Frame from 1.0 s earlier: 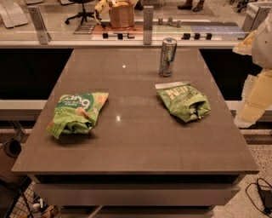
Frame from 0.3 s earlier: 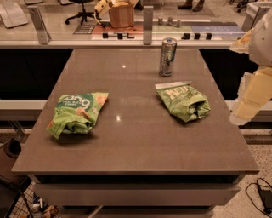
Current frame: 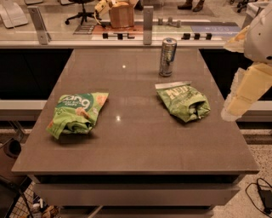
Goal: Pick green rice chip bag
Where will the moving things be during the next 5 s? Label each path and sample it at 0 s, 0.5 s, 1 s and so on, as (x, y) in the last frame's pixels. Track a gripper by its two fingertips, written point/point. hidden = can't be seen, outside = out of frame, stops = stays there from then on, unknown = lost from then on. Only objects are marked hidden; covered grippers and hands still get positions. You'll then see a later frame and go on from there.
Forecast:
green rice chip bag: (76, 114) (76, 114) (76, 114) (76, 114) (76, 114) (76, 114) (76, 114) (76, 114) (76, 114) (74, 115) (71, 116)
robot gripper: (228, 118)/(224, 47) (201, 116)/(207, 48) (167, 112)/(186, 46) (136, 109)/(156, 46) (111, 108)/(130, 54) (101, 115)/(122, 61) (89, 126)/(109, 73) (76, 134)/(95, 83) (68, 135)/(86, 87) (59, 144)/(79, 96) (56, 147)/(76, 100)

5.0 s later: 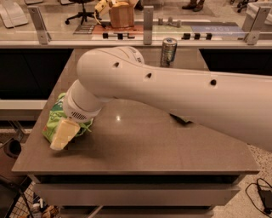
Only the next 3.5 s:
green rice chip bag: (71, 116) (69, 115) (67, 112) (67, 109) (65, 109) (64, 102) (62, 91) (61, 77)
robot gripper: (56, 147)/(76, 100) (56, 139)/(71, 105) (59, 126)/(65, 112) (59, 120)/(63, 112) (57, 118)/(61, 111) (57, 108)/(61, 100) (56, 96)/(60, 87) (55, 82)/(59, 73)

